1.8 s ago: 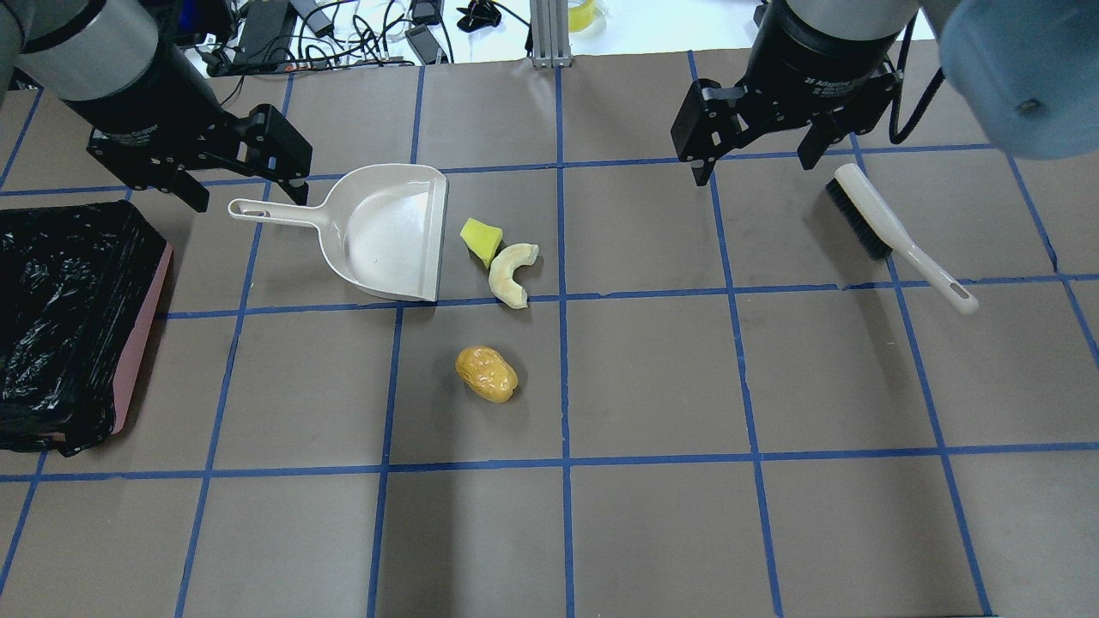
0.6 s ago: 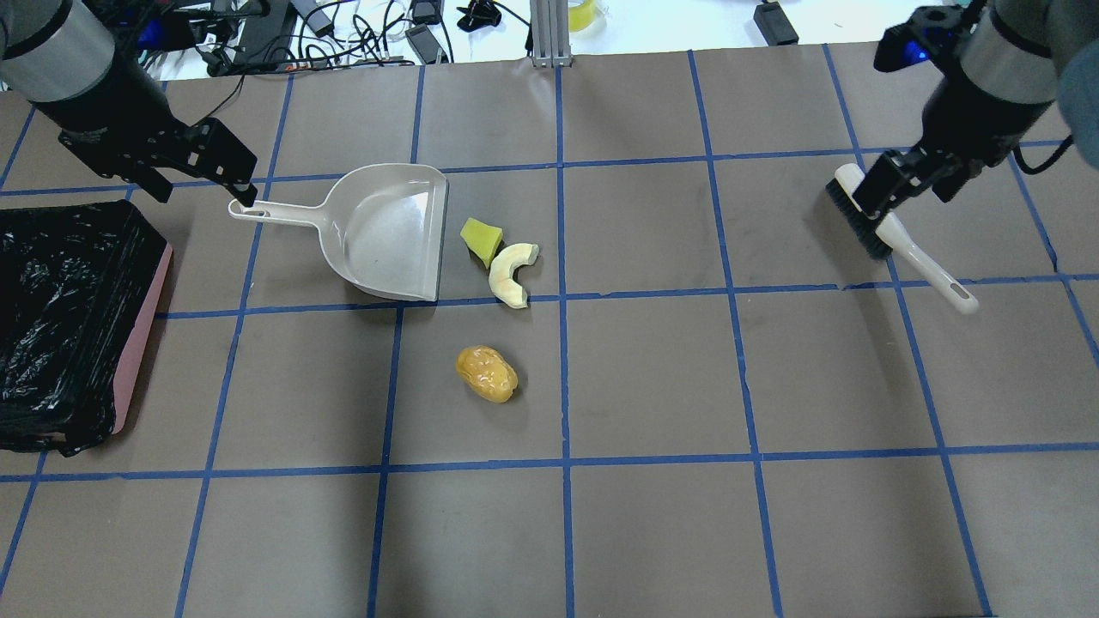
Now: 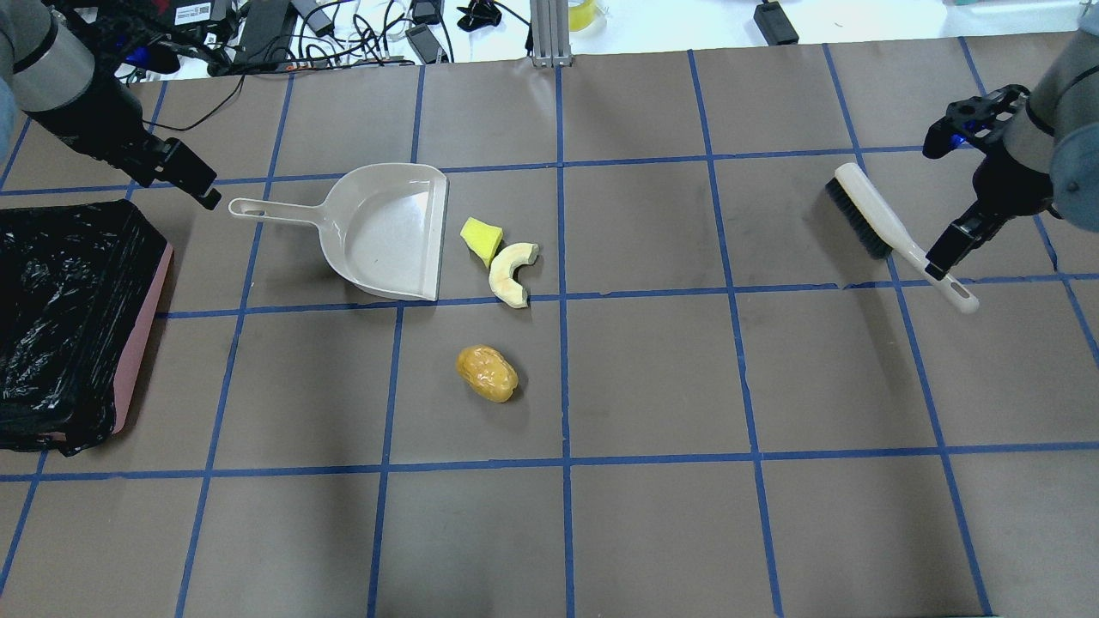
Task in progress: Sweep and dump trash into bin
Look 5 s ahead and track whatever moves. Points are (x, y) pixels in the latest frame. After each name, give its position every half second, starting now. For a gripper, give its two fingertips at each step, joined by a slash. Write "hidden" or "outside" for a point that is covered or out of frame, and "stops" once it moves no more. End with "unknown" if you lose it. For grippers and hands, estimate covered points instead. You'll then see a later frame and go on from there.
white brush with black bristles: (890, 232) (890, 232) (889, 232) (873, 241) (878, 228) (773, 210) (716, 229) (557, 250) (446, 245) (405, 222) (392, 212)
robot's left gripper: (156, 184)/(216, 204) (177, 174)/(211, 215) (202, 156)/(207, 211) (221, 156)/(215, 211) (245, 173)/(238, 225) (256, 186)/(250, 236) (276, 191)/(272, 239) (287, 204)/(285, 241) (289, 217)/(288, 234) stops
robot's right gripper: (932, 271)/(979, 235) (934, 297)/(974, 264) (940, 302)/(965, 281) (942, 301)/(963, 283) (936, 283)/(952, 273) (812, 274)/(831, 267) (651, 331)/(672, 331) (520, 352)/(539, 356) (447, 320)/(466, 326) (379, 287)/(398, 293) (376, 288)/(396, 292)

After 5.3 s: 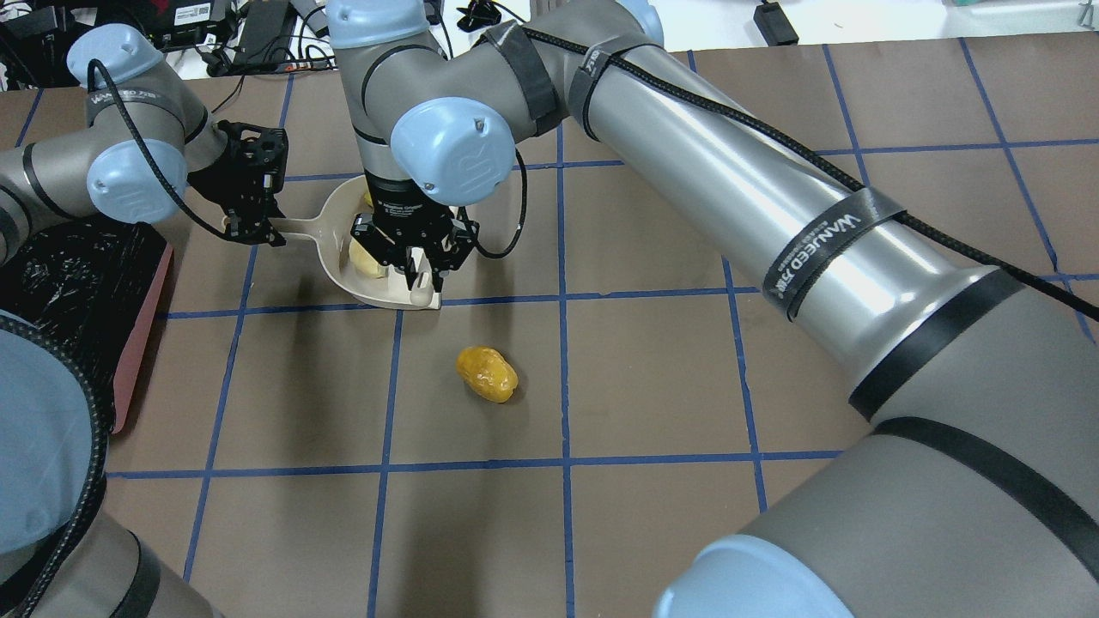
white dustpan: (361, 239) (348, 291) (353, 324) (360, 354) (364, 373) stops
white brush with black bristles: (417, 203) (482, 236) (512, 294) (537, 354) (544, 395) (522, 406) (500, 416) (480, 416) (479, 405) (453, 388) (441, 378)
yellow sponge piece: (379, 199) (372, 245) (377, 275) (384, 302) (388, 320) (389, 320) (390, 321) (388, 321) (388, 321) hidden hidden
pale curved peel: (366, 247) (350, 298) (355, 330) (362, 359) (366, 378) stops
robot's left gripper: (285, 226)/(283, 244) (259, 272)/(255, 291) (262, 330)/(258, 351) (268, 356)/(265, 377) stops
robot's right gripper: (412, 286)/(434, 288) (475, 312)/(497, 313) (535, 396)/(559, 398) (566, 447)/(589, 450) (578, 476)/(602, 482) (571, 493)/(594, 499) (546, 507)/(568, 515) (497, 503)/(518, 511) (482, 491)/(504, 494) (441, 470)/(463, 466) (432, 464)/(454, 460)

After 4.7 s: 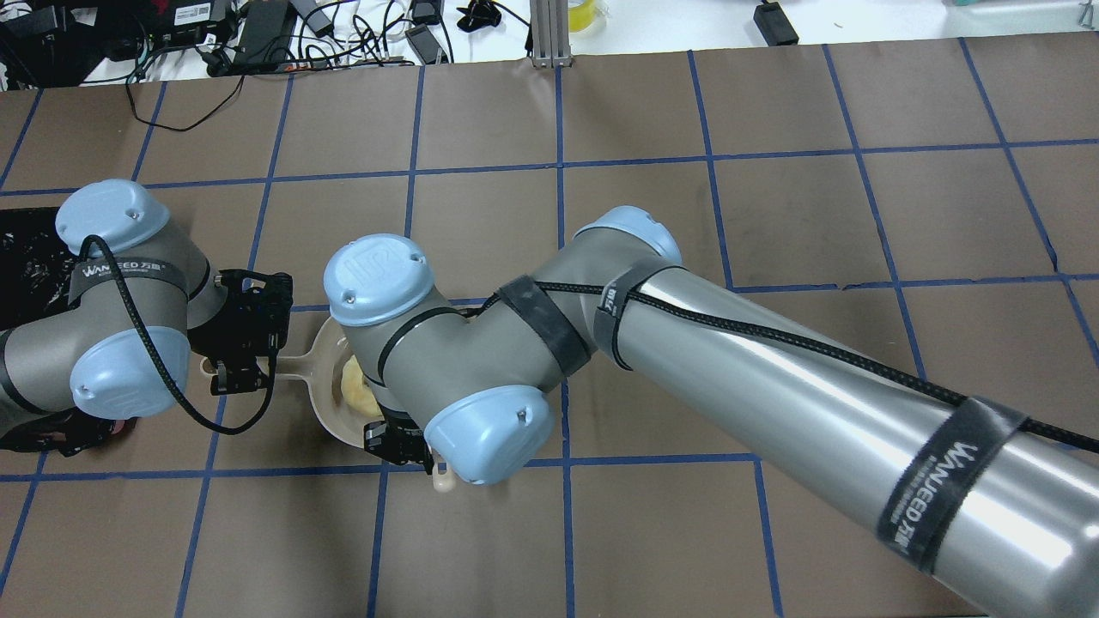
white dustpan: (366, 374) (367, 368) (362, 348) (329, 324) (195, 292) (69, 276) (8, 310) (3, 333) hidden hidden hidden
white brush with black bristles: (433, 381) (448, 375) (545, 308) (658, 245) (786, 226) (885, 216) (895, 221) (892, 223) (885, 230) stops
yellow sponge piece: hidden hidden hidden (336, 274) (198, 247) (96, 227) hidden hidden hidden hidden hidden
pale curved peel: (364, 379) (366, 375) (358, 357) (321, 337) (185, 314) (84, 297) hidden hidden hidden hidden hidden
orange potato-like lump: hidden hidden hidden (355, 316) (219, 283) (82, 268) (3, 287) hidden (62, 335) (66, 323) (70, 311)
robot's left gripper: (269, 361)/(266, 383) (276, 361)/(274, 382) (280, 355)/(280, 376) (228, 334)/(230, 353) (99, 298)/(102, 317) outside outside outside outside outside outside
robot's right gripper: (425, 461)/(447, 457) (452, 463)/(474, 458) (537, 402)/(559, 398) (691, 302)/(714, 301) (853, 265)/(875, 264) (911, 282)/(932, 281) (917, 285)/(938, 284) (907, 279)/(948, 277) (903, 262)/(973, 257) (946, 200)/(1027, 193) (925, 138)/(1017, 125)

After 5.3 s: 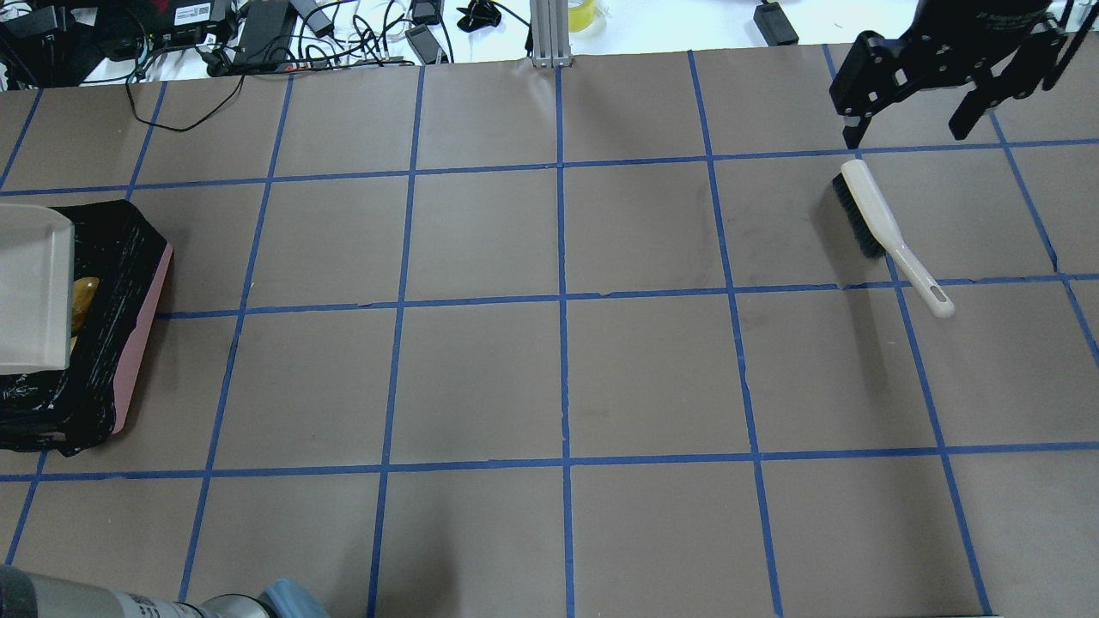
white dustpan: (10, 288) (151, 229) (262, 193) (314, 205) (365, 218) (388, 224) stops
robot's left gripper: outside (3, 186)/outside (197, 164)/(191, 183) (279, 183)/(274, 201) (302, 194)/(297, 212) (307, 202)/(302, 219) (309, 200)/(305, 227) (297, 153)/(303, 203) (298, 134)/(329, 180) (265, 172)/(325, 200) (208, 204)/(293, 209)
robot's right gripper: (856, 141)/(955, 132) (804, 207)/(906, 204) (802, 202)/(903, 199) stops

